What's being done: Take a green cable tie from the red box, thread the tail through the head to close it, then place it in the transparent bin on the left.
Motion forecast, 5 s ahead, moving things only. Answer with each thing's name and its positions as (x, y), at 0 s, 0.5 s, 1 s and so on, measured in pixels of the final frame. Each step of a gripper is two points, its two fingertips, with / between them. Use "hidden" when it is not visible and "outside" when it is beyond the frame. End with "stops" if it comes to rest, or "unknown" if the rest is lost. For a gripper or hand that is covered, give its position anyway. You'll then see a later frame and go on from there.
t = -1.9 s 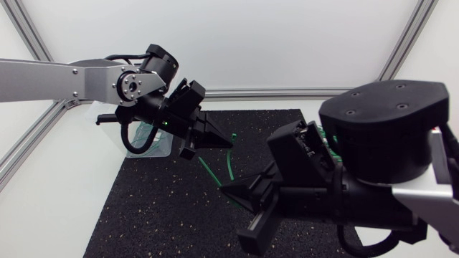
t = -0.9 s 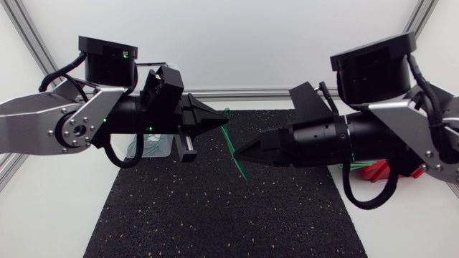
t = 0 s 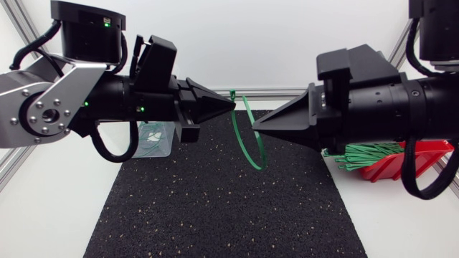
green cable tie: (249, 133) (248, 140) (248, 145) (246, 143) (245, 145) (247, 147) (249, 147) (248, 145) (247, 143) (248, 144) (250, 147)
left gripper: (236, 104)/(235, 107) (242, 109)/(241, 112) (245, 112)/(244, 115) (241, 110)/(240, 113) (238, 116)/(237, 119) (240, 118)/(240, 121) (242, 118)/(241, 121) (240, 115)/(239, 118) (239, 112)/(238, 115) (240, 113)/(239, 115) (242, 118)/(241, 121)
right gripper: (252, 127)/(253, 129) (246, 134)/(247, 136) (241, 138)/(242, 141) (240, 134)/(241, 137) (242, 130)/(243, 133) (242, 131)/(244, 134) (244, 132)/(246, 135) stops

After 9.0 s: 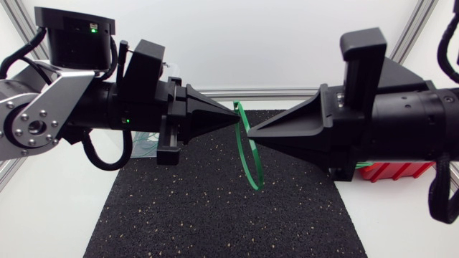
green cable tie: (249, 145) (249, 149) (248, 152) (248, 155) (255, 148) (258, 147) (256, 148) (257, 150) (257, 152) stops
left gripper: (240, 118)/(240, 120) (240, 121)/(239, 124) (239, 124)/(239, 127) (239, 128)/(238, 130) (240, 120)/(239, 123) (250, 115)/(250, 118) (248, 116)/(247, 119) (249, 121)/(248, 124) (250, 124)/(249, 127) (252, 126)/(251, 129) (254, 129)/(253, 131)
right gripper: (247, 134)/(249, 137) (248, 136)/(249, 139) (248, 138)/(249, 141) (248, 140)/(250, 143) (263, 128)/(264, 130) (255, 140)/(257, 143) (254, 140)/(256, 143) (256, 139)/(257, 142) (256, 138)/(257, 141) stops

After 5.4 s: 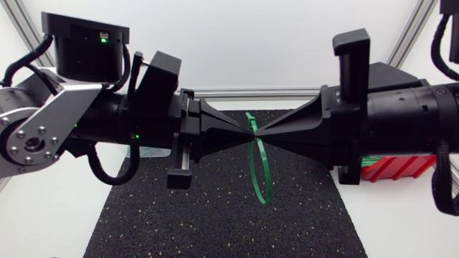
green cable tie: (260, 158) (260, 166) (256, 163) (255, 162) (253, 161) (242, 166) (237, 181) (235, 187) (233, 194) (230, 197) (218, 157)
left gripper: (256, 135)/(255, 138) (257, 145)/(256, 148) (252, 142)/(252, 145) (251, 140)/(251, 143) (250, 138)/(250, 141) (242, 145)/(242, 148) (240, 159)/(239, 162) (238, 167)/(237, 170) (236, 175)/(235, 178) (233, 179)/(233, 182) (218, 140)/(218, 143)
right gripper: (255, 132)/(257, 135) (254, 132)/(255, 135) (253, 130)/(255, 133) (251, 125)/(256, 135) (248, 120)/(257, 137) (243, 118)/(257, 138) (240, 130)/(244, 137) (237, 136)/(240, 141) (233, 142)/(236, 146) (229, 146)/(233, 149) (233, 138)/(248, 141)

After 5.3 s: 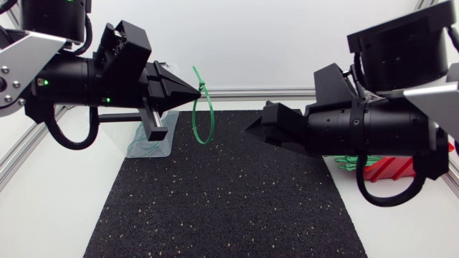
green cable tie: (203, 108) (156, 70) (151, 100) (147, 130) (146, 136) stops
left gripper: (202, 93)/(201, 96) (151, 56)/(151, 59) (137, 66)/(144, 70) (122, 75)/(138, 82) (97, 80)/(125, 88) (72, 91)/(108, 106) (60, 110)/(98, 124) (52, 131)/(90, 141) (52, 142)/(91, 149) (52, 153)/(91, 157) (52, 160)/(91, 161)
right gripper: (245, 130)/(266, 127) (260, 128)/(280, 119) (278, 122)/(298, 115) (295, 115)/(317, 110) (336, 113)/(367, 114) (362, 125)/(398, 127) (364, 139)/(401, 141) (362, 154)/(398, 155) stops

